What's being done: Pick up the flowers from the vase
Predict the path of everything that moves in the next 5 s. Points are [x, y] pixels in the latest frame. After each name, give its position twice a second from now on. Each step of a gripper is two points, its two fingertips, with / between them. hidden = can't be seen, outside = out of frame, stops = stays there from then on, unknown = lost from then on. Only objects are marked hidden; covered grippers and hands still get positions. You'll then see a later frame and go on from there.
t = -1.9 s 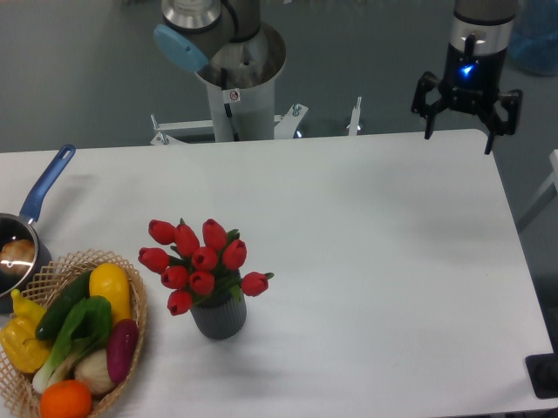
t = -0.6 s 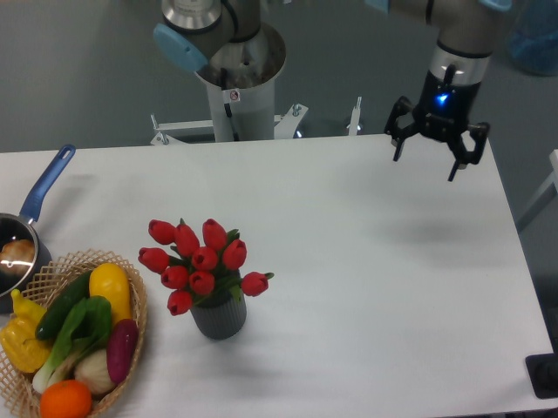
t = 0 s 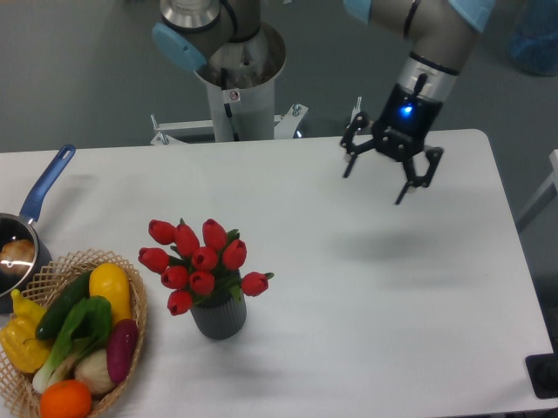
bouquet of red tulips: [202, 268] [202, 268] [202, 268] [202, 268] [202, 268] [202, 268] [200, 269] [198, 269] [194, 269] [191, 269] [188, 268]
gripper: [398, 199]/[350, 176] [314, 234]/[273, 199] [277, 246]/[239, 207] [265, 263]/[228, 222] [252, 277]/[217, 235] [244, 285]/[210, 242] [230, 291]/[199, 247] [227, 295]/[196, 251] [222, 294]/[197, 257] [216, 292]/[196, 263] [215, 289]/[197, 264]

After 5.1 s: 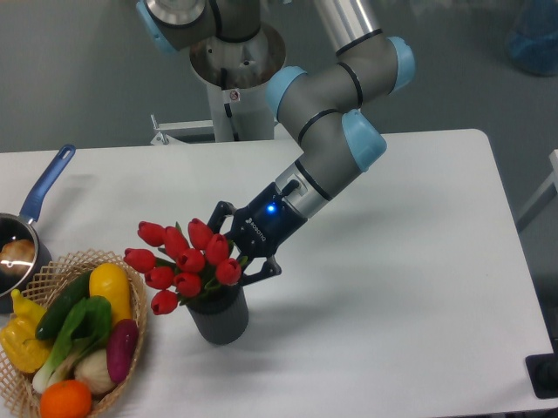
bouquet of red tulips: [187, 267] [189, 266] [188, 264] [188, 253] [183, 237] [180, 210] [176, 183] [181, 164] [234, 158] [302, 170] [370, 188]
dark grey ribbed vase: [215, 300] [215, 300] [215, 300] [215, 300] [215, 300] [215, 300] [215, 300] [215, 300] [215, 300] [212, 297] [207, 292]
gripper: [214, 289]/[197, 265] [215, 287]/[200, 267] [214, 285]/[200, 265] [215, 274]/[199, 253] [210, 260]/[192, 240] [203, 242]/[184, 221] [199, 216]/[179, 193] [199, 200]/[179, 176] [249, 192]/[225, 169] [355, 181]/[328, 163] [392, 211]/[367, 196]

